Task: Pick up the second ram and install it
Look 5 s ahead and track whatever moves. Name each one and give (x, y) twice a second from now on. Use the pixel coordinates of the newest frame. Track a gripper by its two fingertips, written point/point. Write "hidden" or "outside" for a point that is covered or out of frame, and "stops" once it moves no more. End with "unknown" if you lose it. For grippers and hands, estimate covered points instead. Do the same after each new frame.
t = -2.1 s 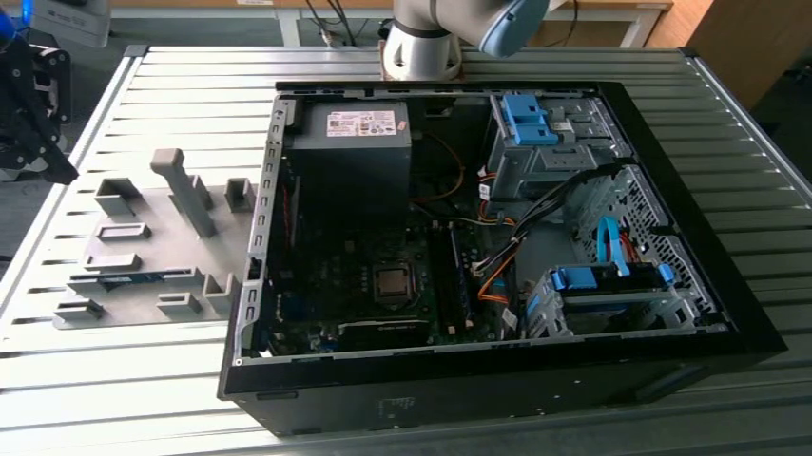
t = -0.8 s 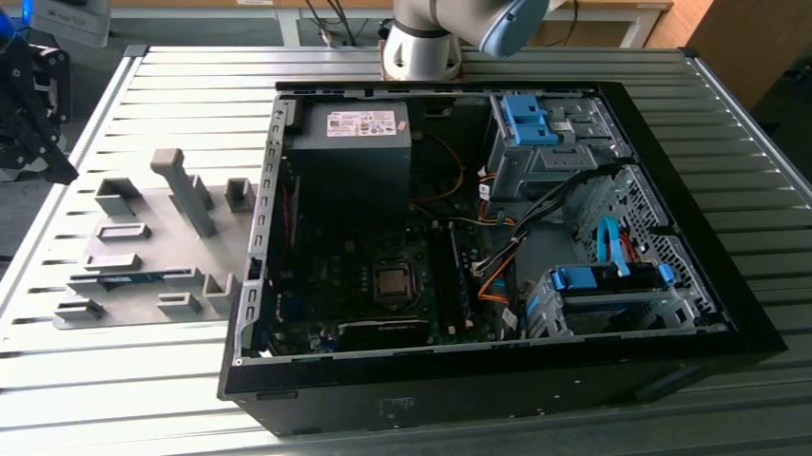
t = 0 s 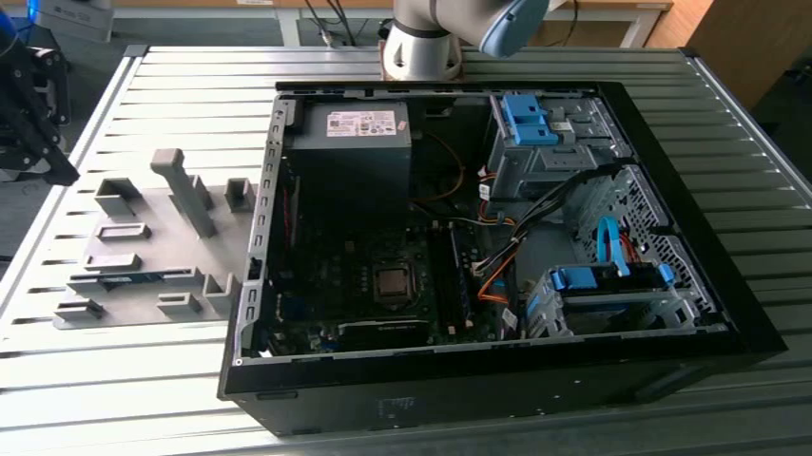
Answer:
gripper: (71, 187)/(70, 188) (70, 188)/(69, 189) (72, 186)/(68, 192) (74, 173)/(60, 195) (77, 177)/(63, 205) (77, 185)/(63, 213) (77, 189)/(63, 216) (77, 189)/(63, 216) (78, 190)/(64, 217) (81, 194)/(68, 221) (85, 199)/(72, 226)

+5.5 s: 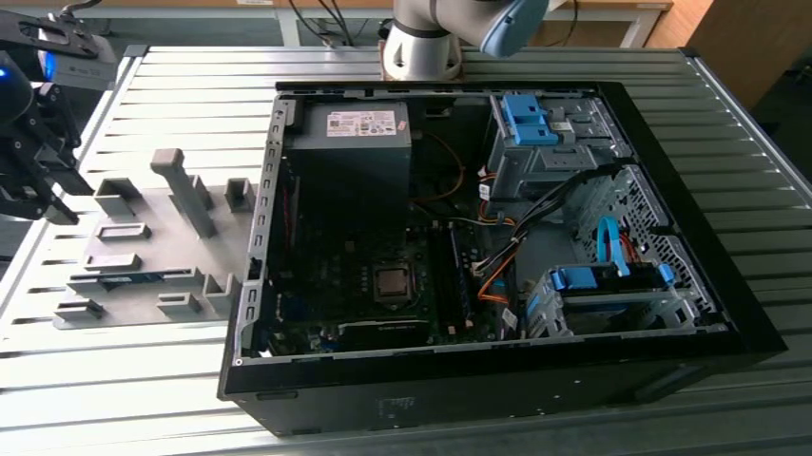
gripper: (86, 200)/(73, 227) (86, 200)/(73, 227) (86, 201)/(73, 228) (88, 206)/(75, 233) (92, 213)/(80, 240) (96, 219)/(84, 245) (96, 219)/(85, 246) (98, 221)/(86, 247) (101, 227)/(90, 253) stops

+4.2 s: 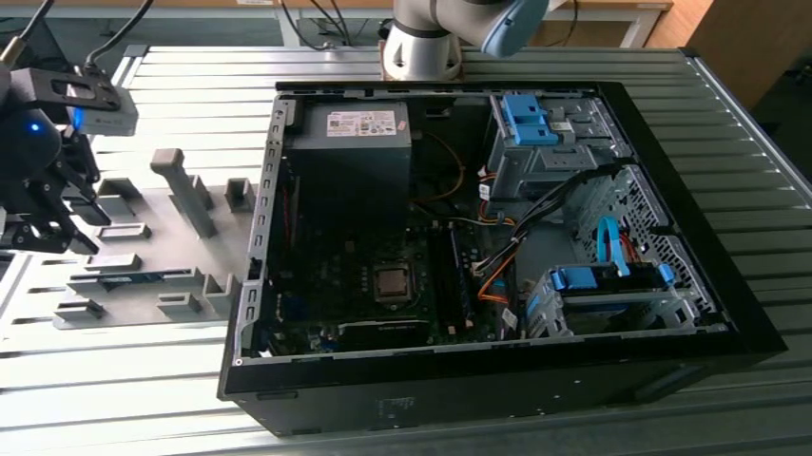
gripper: (103, 229)/(92, 255) (104, 230)/(93, 256) (105, 231)/(94, 258) (106, 232)/(95, 258) (109, 235)/(98, 261) (113, 240)/(102, 265) (117, 244)/(107, 270) (118, 248)/(109, 274) (120, 250)/(111, 275) (122, 252)/(113, 277) (125, 256)/(116, 281)

